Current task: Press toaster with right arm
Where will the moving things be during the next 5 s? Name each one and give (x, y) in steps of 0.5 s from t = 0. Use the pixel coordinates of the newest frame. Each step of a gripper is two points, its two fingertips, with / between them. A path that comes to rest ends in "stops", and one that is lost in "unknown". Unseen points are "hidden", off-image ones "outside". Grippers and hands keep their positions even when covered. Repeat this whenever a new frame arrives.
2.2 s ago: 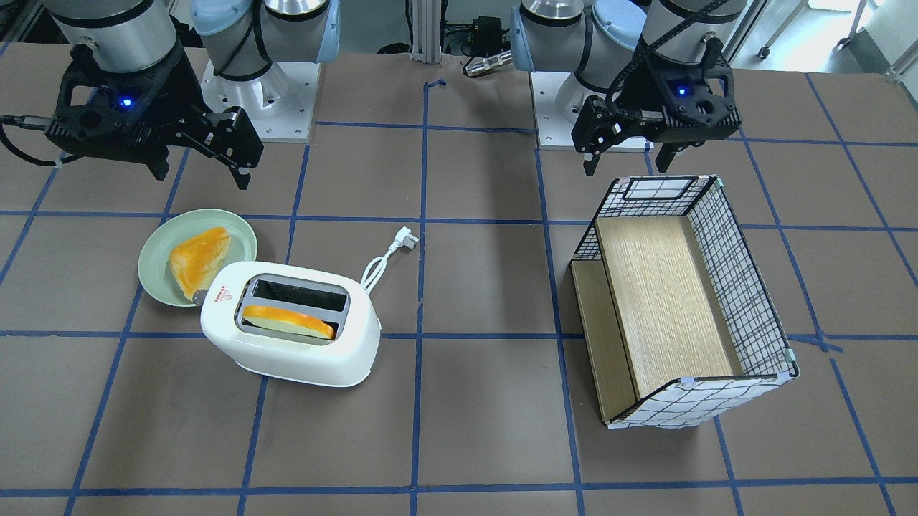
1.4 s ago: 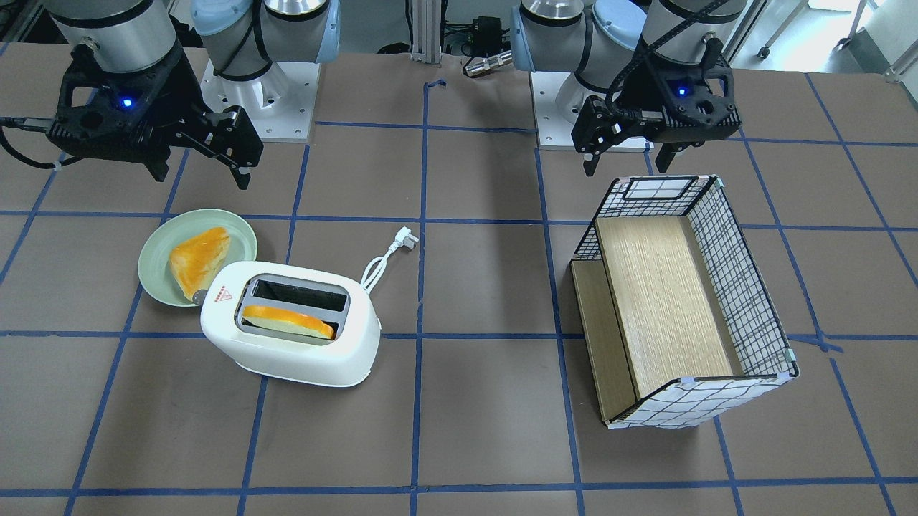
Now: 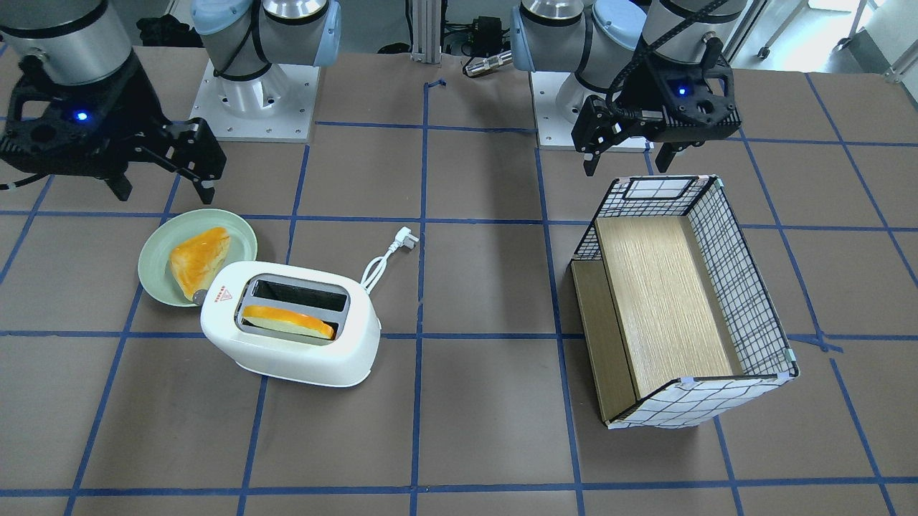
robot's right gripper: (209, 197)/(131, 194) (135, 217)/(96, 218) (124, 242)/(118, 243) (130, 261)/(129, 261) (125, 272)/(124, 273) (142, 276)/(141, 276) (166, 288)/(166, 288) (166, 310)/(166, 310) (196, 306)/(196, 306) (199, 299)/(199, 299) (202, 297)/(201, 297)

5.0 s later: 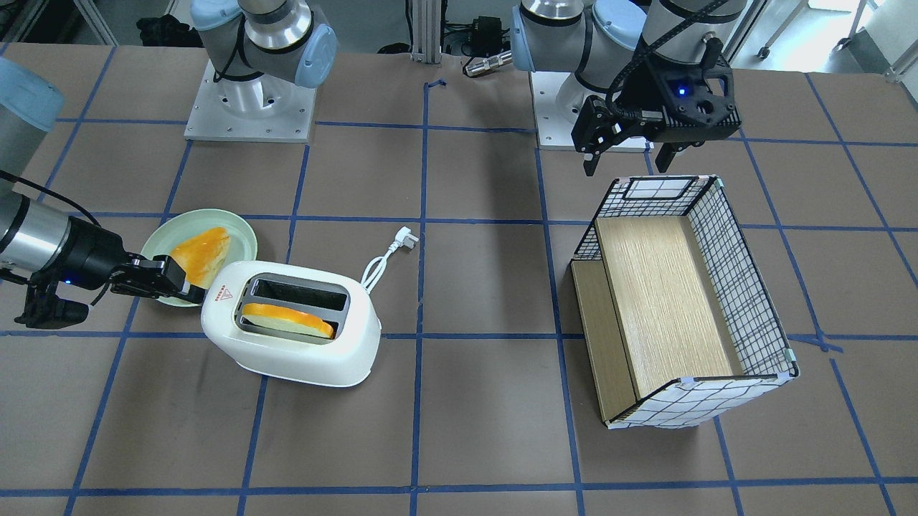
robot's right gripper: (202, 297)/(202, 297) (203, 297)/(203, 297) (205, 299)/(205, 299) (204, 299)/(203, 299) (198, 298)/(198, 298) (164, 293)/(162, 294) (95, 274)/(65, 274) (59, 219)/outside (95, 201)/(18, 195) (193, 202)/(117, 192) (235, 200)/(159, 190)

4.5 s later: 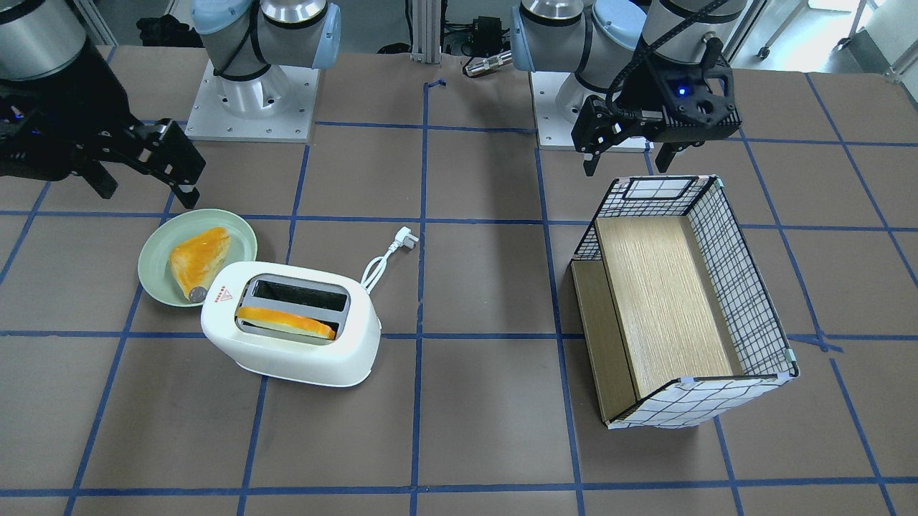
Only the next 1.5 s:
robot's right gripper: (189, 202)/(113, 192) (234, 200)/(158, 190) (238, 195)/(159, 188) (236, 190)/(158, 187)

